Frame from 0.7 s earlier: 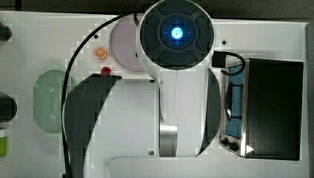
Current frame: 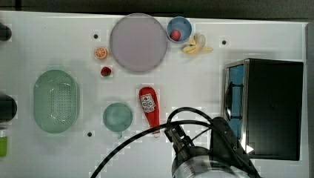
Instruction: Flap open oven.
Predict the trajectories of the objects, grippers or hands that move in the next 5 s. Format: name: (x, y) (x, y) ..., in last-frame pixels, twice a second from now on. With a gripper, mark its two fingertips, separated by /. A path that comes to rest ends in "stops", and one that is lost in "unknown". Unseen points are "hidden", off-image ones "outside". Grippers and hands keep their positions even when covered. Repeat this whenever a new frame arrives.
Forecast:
blue oven door: (235, 101) (235, 101) (235, 101) (235, 101) (235, 101) (235, 101) (235, 101) (231, 101) (218, 100) (209, 99) (208, 99)
gripper: (193, 159)/(177, 132) (184, 143)/(178, 133) (209, 122)/(201, 115) (246, 107)/(237, 105) (253, 111)/(244, 110) (242, 109)/(234, 108) (245, 109)/(237, 109) (231, 104)/(223, 105) (206, 100)/(199, 100) (190, 104)/(184, 105) (189, 100)/(183, 100)

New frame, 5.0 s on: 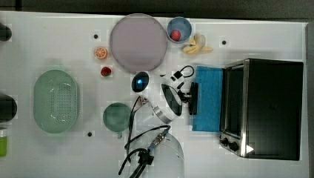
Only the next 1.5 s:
gripper: (189, 100)/(183, 100) (174, 85)/(166, 80) (186, 85)/(176, 77) (189, 92)/(181, 82)

